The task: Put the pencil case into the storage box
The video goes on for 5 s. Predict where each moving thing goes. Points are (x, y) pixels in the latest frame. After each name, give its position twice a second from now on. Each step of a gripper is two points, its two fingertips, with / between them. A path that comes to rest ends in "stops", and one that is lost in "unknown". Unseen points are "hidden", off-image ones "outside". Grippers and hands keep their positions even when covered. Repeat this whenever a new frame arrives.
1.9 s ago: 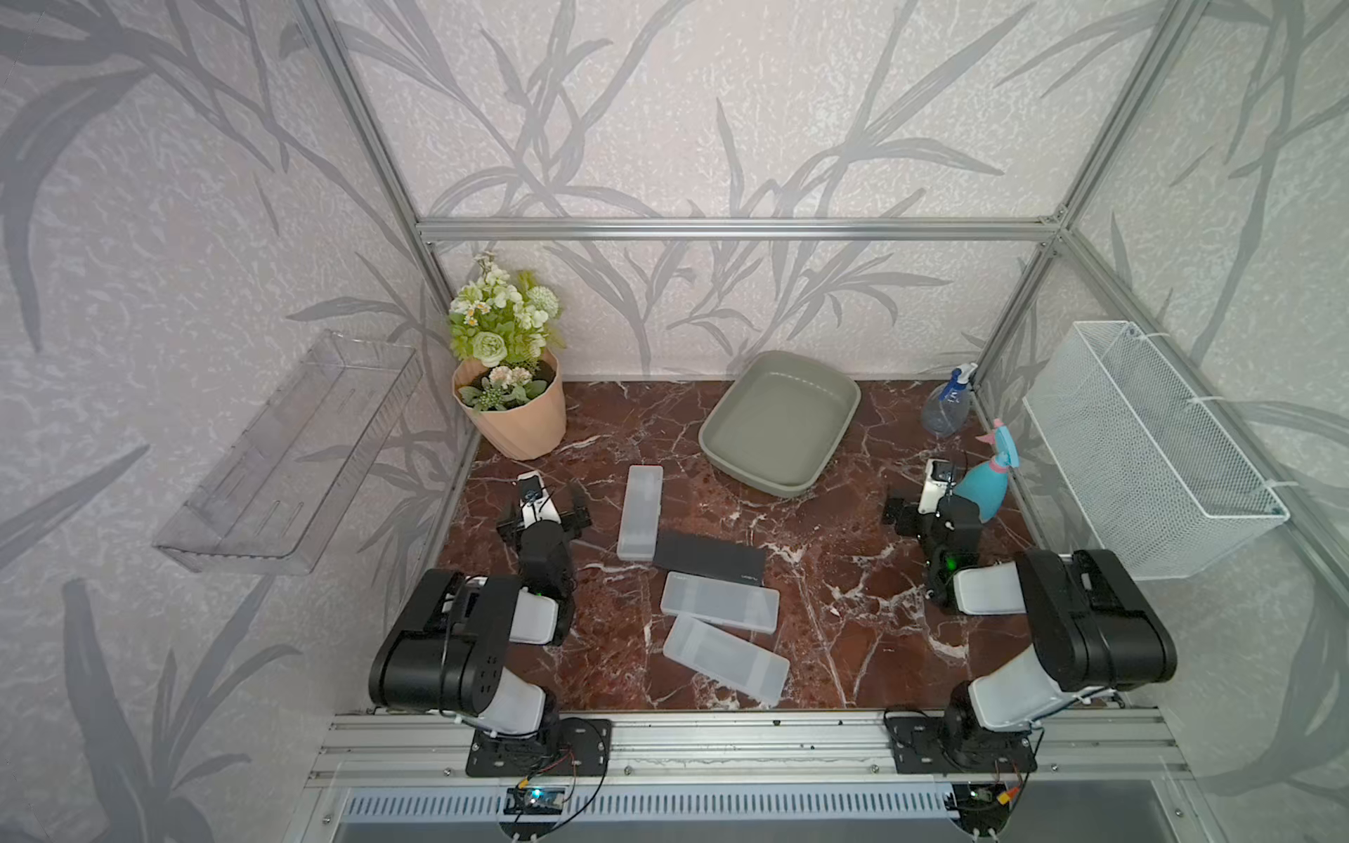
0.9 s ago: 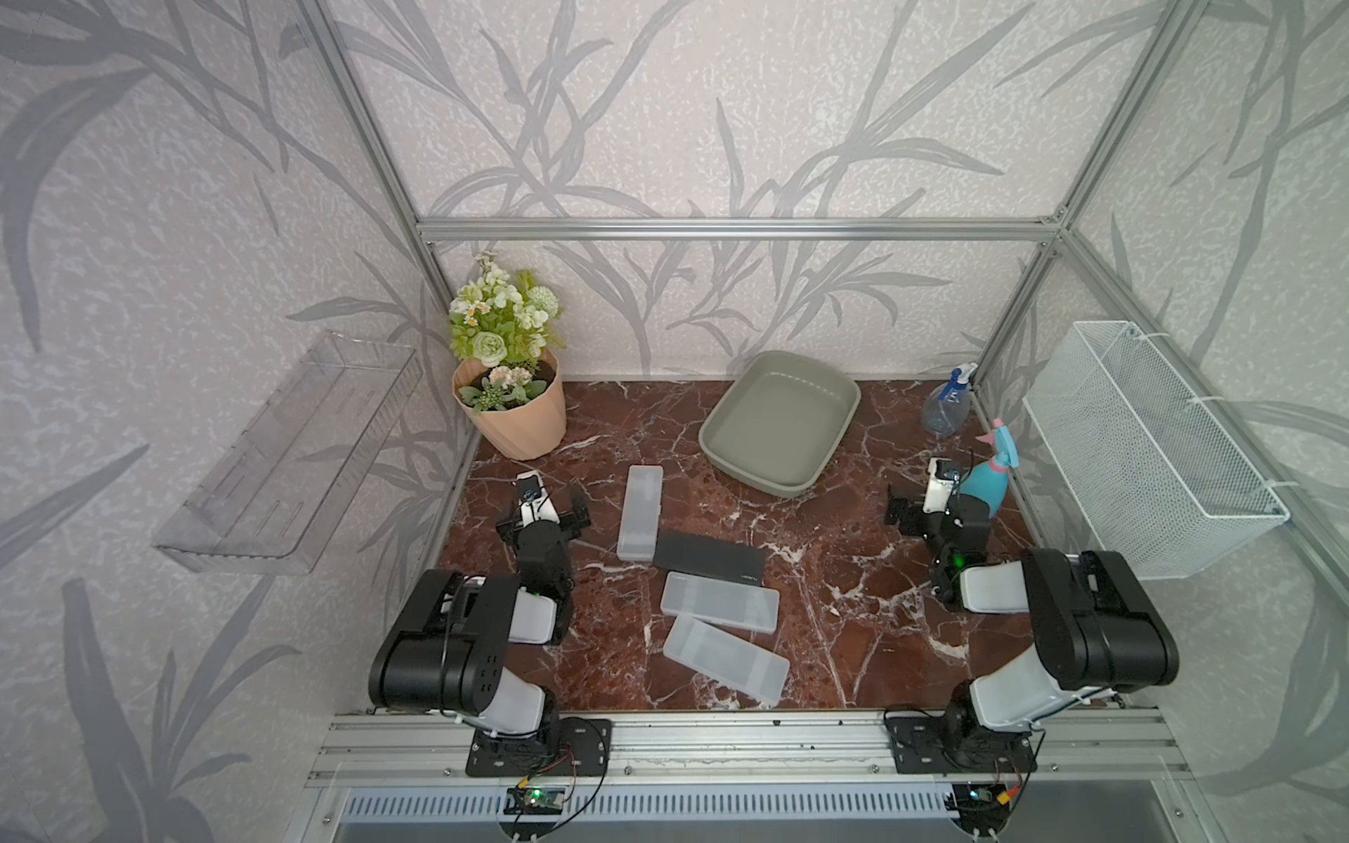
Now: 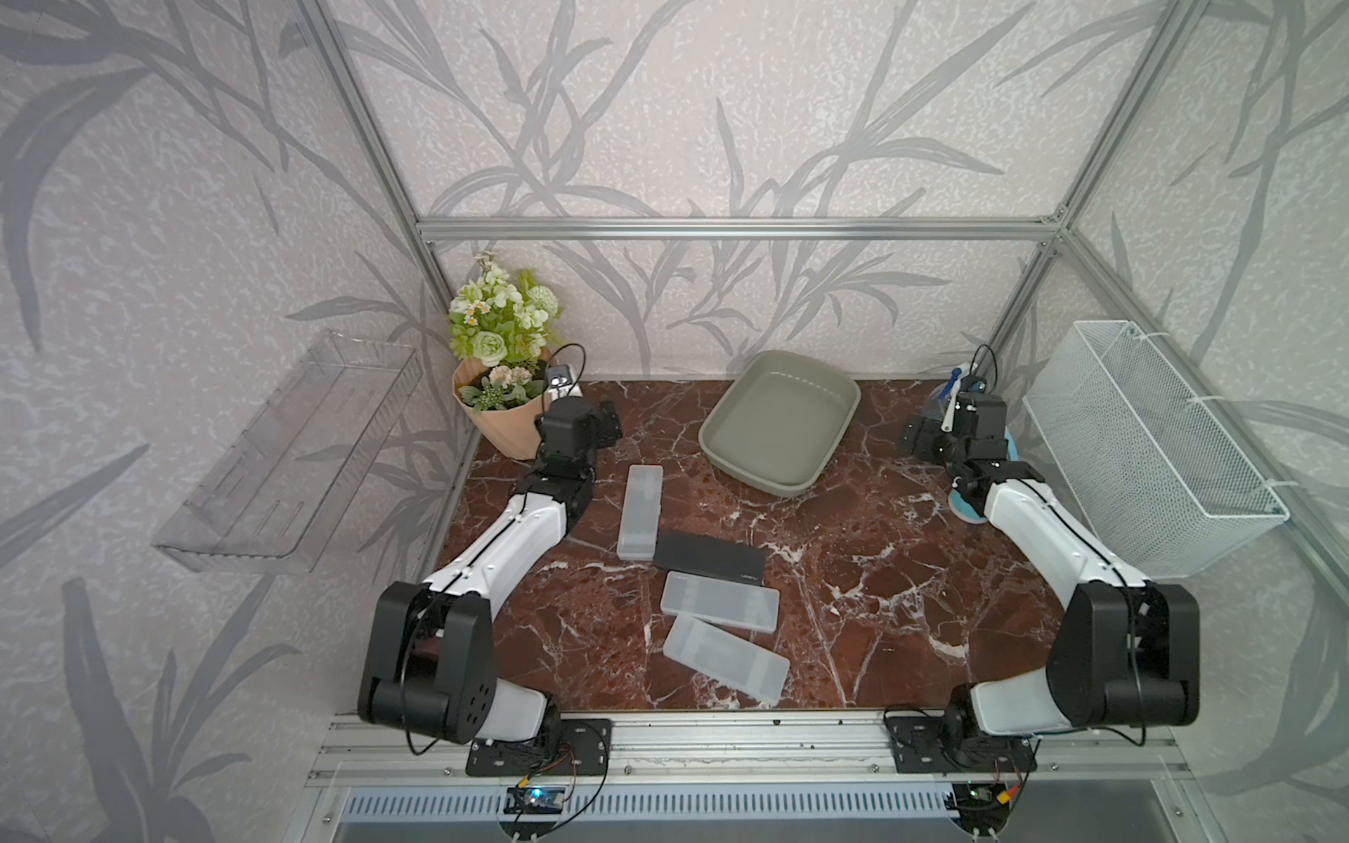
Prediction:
grey-green storage box: (780, 424) (780, 424) (780, 424) (787, 425) (821, 434) (793, 438) (761, 447) stops
robot's left gripper: (563, 410)/(607, 401) (695, 439)/(730, 431) (720, 486)/(743, 471) (736, 478)/(758, 463) (751, 465)/(753, 464) (708, 451)/(711, 450) (674, 454)/(678, 454) (659, 452)/(673, 451) (640, 407)/(670, 403) (594, 469)/(640, 468) (599, 498)/(650, 500)
robot's right gripper: (907, 426)/(959, 440) (880, 463)/(929, 480) (884, 478)/(935, 496) (884, 487)/(935, 504) (883, 489)/(934, 506) (884, 487)/(935, 507) (878, 493)/(929, 513) (872, 496)/(923, 513) (866, 494)/(917, 510) (860, 492)/(911, 508) (851, 500)/(902, 513)

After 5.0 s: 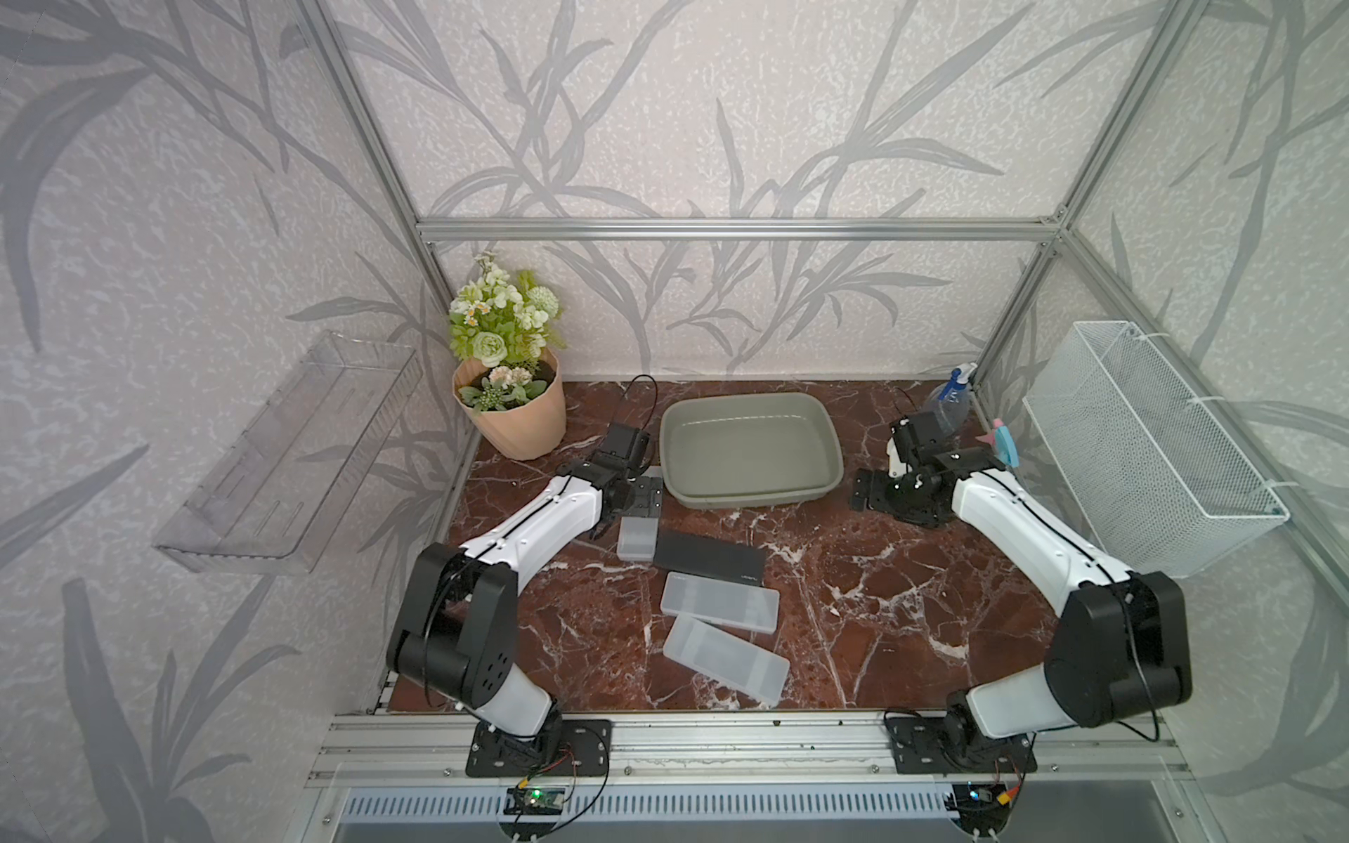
translucent pencil case: (639, 512) (639, 512) (639, 512) (637, 512) (638, 478) (651, 383) (708, 424) (701, 438) (697, 451) stops
robot's left gripper: (601, 498)/(651, 500) (616, 501)/(663, 505) (615, 507)/(662, 512) (624, 510)/(659, 515) (607, 504)/(641, 509) (626, 378)/(663, 372) (697, 424)/(729, 419) (687, 435)/(719, 433) (677, 453)/(713, 453) (666, 390)/(712, 387) (564, 464)/(617, 447)
robot's right gripper: (850, 501)/(901, 514) (845, 499)/(897, 511) (846, 498)/(898, 511) (846, 499)/(897, 512) (844, 495)/(896, 507) (845, 496)/(896, 508) (846, 510)/(897, 523) (845, 511)/(896, 525) (843, 505)/(894, 518) (838, 497)/(889, 508) (768, 556)/(813, 536)

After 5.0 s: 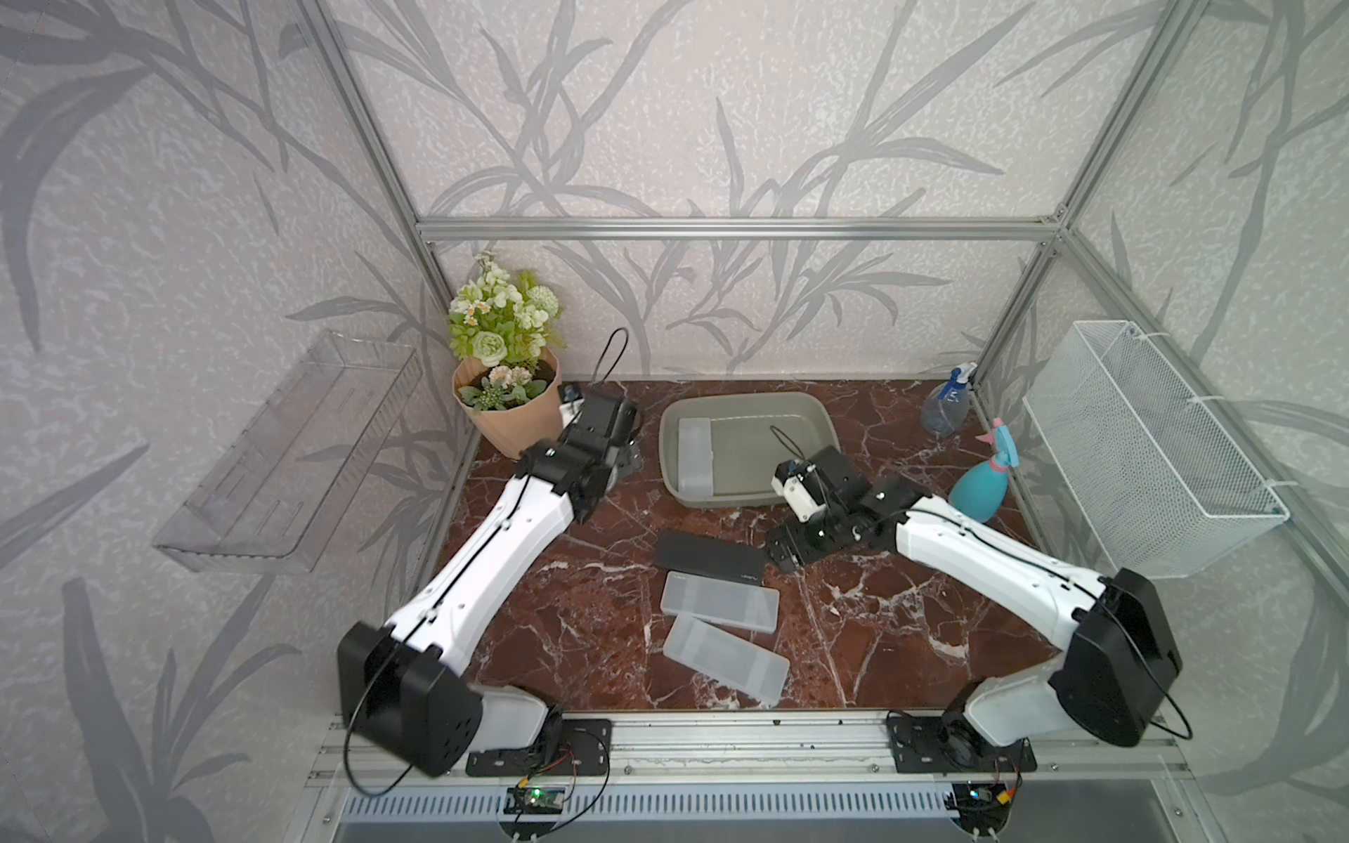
translucent pencil case: (725, 660) (725, 660) (725, 660) (725, 661) (725, 662) (723, 603) (738, 430) (727, 430) (741, 449) stops
robot's left gripper: (564, 464)/(617, 447) (522, 522)/(569, 493) (529, 539)/(582, 510) (535, 540)/(590, 514) (536, 539)/(591, 514) (529, 540)/(583, 512) stops
robot's right gripper: (768, 556)/(813, 536) (720, 653)/(747, 601) (705, 682)/(738, 631) (714, 695)/(745, 644) (724, 685)/(746, 643) (725, 618)/(748, 577) (724, 443)/(757, 424) (721, 437)/(754, 428) (724, 458)/(756, 452) (718, 459)/(759, 454) (757, 447)/(769, 447)

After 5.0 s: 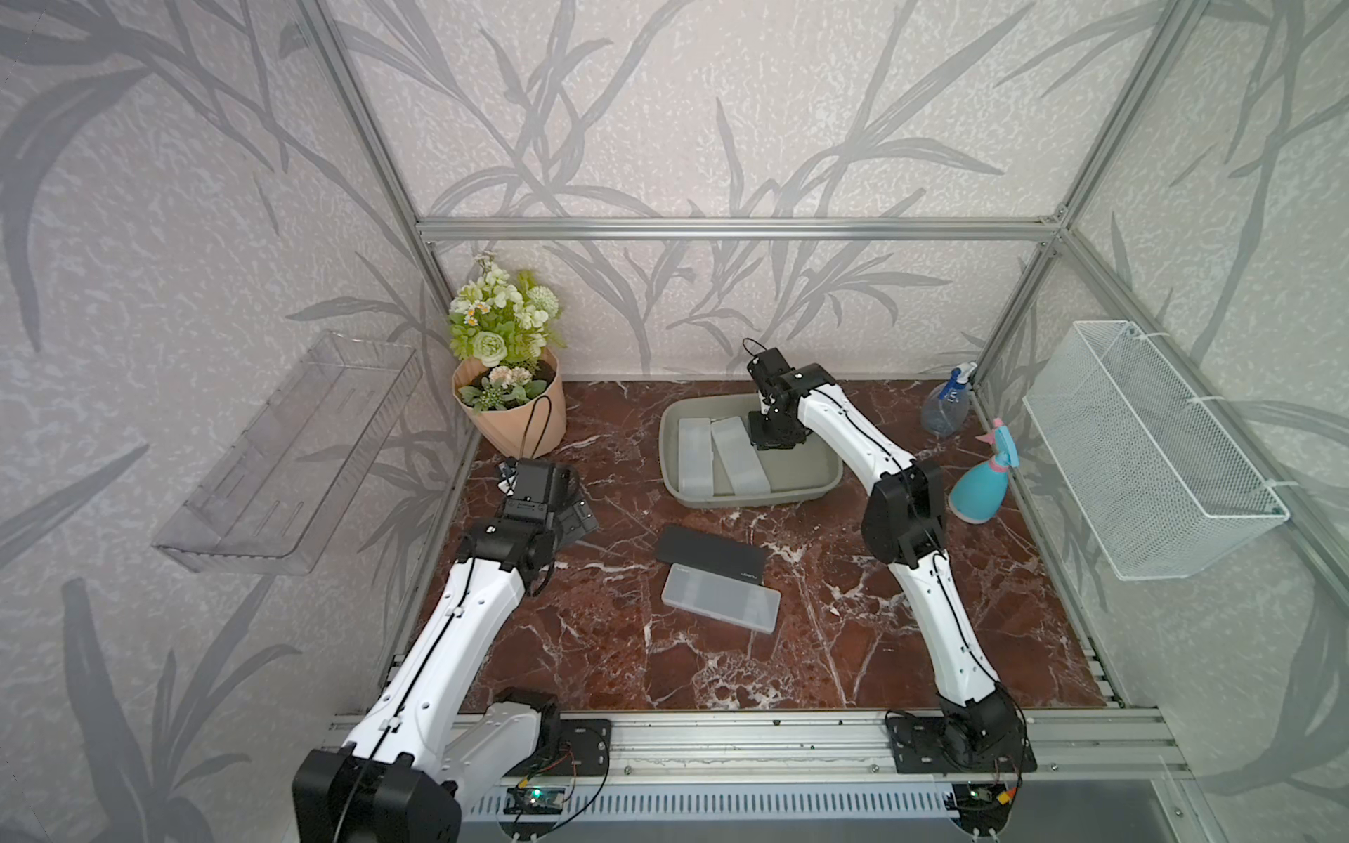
translucent pencil case: (721, 599) (721, 599) (721, 599) (721, 599) (721, 599) (721, 599) (721, 599) (719, 624) (719, 632) (717, 631) (757, 500)
robot's left gripper: (523, 543)/(576, 512) (525, 542)/(578, 512) (531, 539)/(584, 510) (636, 513)/(691, 529) (683, 543)/(716, 592) (702, 581)/(714, 638) (712, 575)/(718, 631) (707, 606)/(718, 659) (715, 611)/(736, 659) (719, 622)/(734, 646) (749, 481)/(776, 507)
robot's right gripper: (757, 447)/(769, 447) (750, 461)/(763, 460) (750, 467)/(763, 466) (782, 409)/(815, 409) (859, 469)/(898, 472) (866, 483)/(906, 487) (867, 483)/(908, 488) (867, 485)/(907, 489) (863, 487)/(903, 492) (863, 502)/(902, 507) (861, 503)/(900, 509)

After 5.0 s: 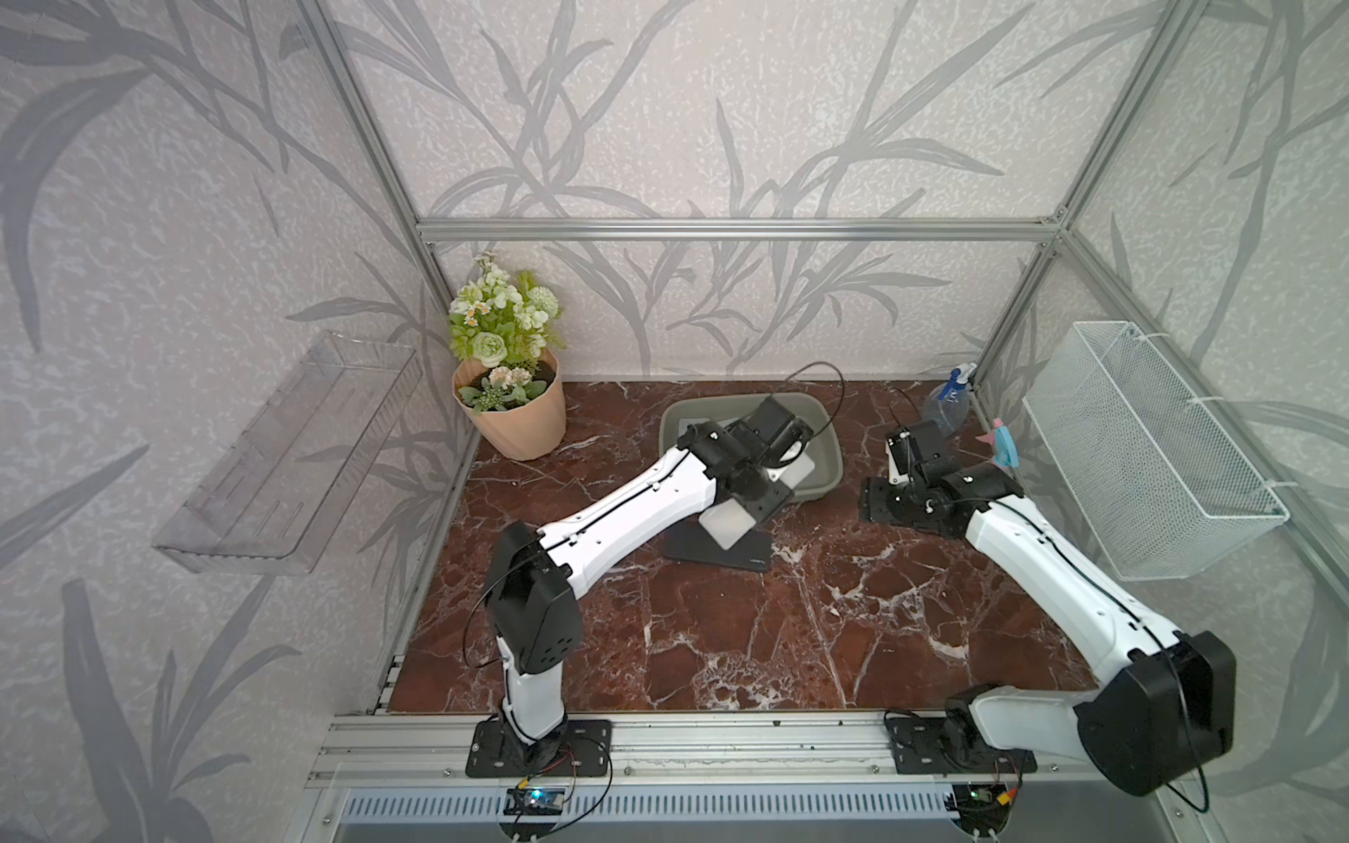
translucent pencil case: (757, 499) (780, 405) (803, 419) (786, 431) (772, 445) (762, 454) (757, 455) stops
robot's left gripper: (749, 481)/(776, 507) (772, 385)/(803, 396) (788, 404)/(819, 403) (754, 419)/(783, 413) (770, 446)/(797, 437) (739, 454)/(780, 439) (763, 413)/(805, 400) (819, 441)/(821, 440) (782, 452)/(783, 452) (764, 434)/(773, 433) (638, 455)/(655, 443)
robot's right gripper: (861, 503)/(900, 509) (859, 515)/(899, 520) (866, 529)/(907, 535) (864, 533)/(905, 540) (865, 533)/(907, 541) (868, 536)/(910, 544) (869, 536)/(911, 543) (866, 532)/(908, 540) (865, 532)/(906, 541) (860, 533)/(902, 541) (771, 556)/(805, 531)

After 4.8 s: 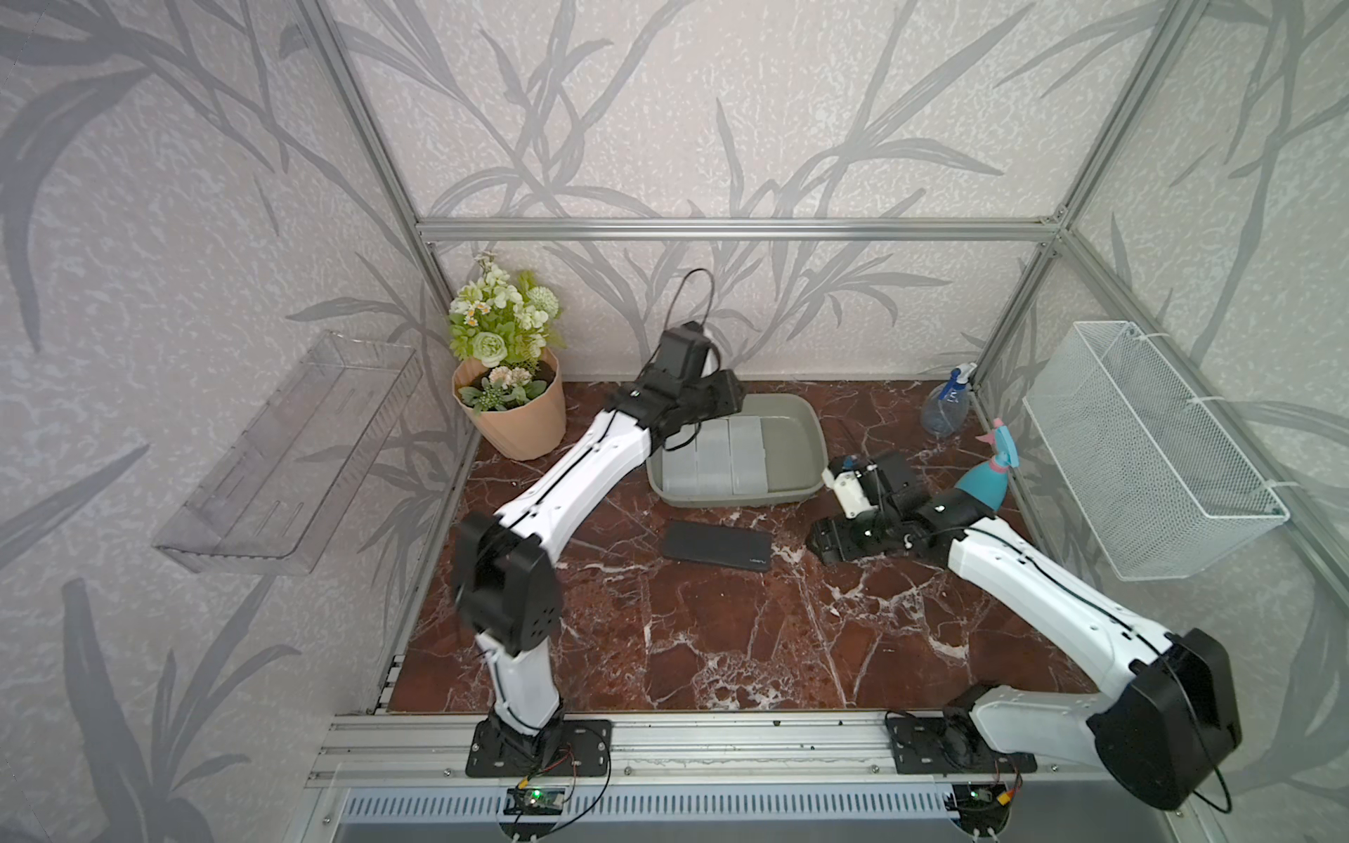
black pencil case: (715, 546) (715, 546) (715, 546) (715, 547) (719, 556) (745, 476) (769, 409) (780, 428) (789, 452) stops
robot's left gripper: (722, 396)/(742, 390) (623, 509)/(645, 489) (591, 511)/(613, 484) (595, 528)/(617, 501) (595, 528)/(617, 500) (594, 526)/(616, 499) (590, 528)/(614, 500) (589, 530)/(614, 501) (589, 531)/(615, 502) (589, 529)/(615, 499) (541, 475)/(586, 446)
robot's right gripper: (809, 544)/(850, 534) (737, 557)/(760, 521) (701, 571)/(721, 533) (706, 569)/(727, 528) (711, 573)/(728, 541) (719, 511)/(745, 479) (752, 413)/(788, 407) (763, 440)/(798, 439) (776, 460)/(811, 459) (768, 444)/(811, 444) (793, 415)/(844, 409)

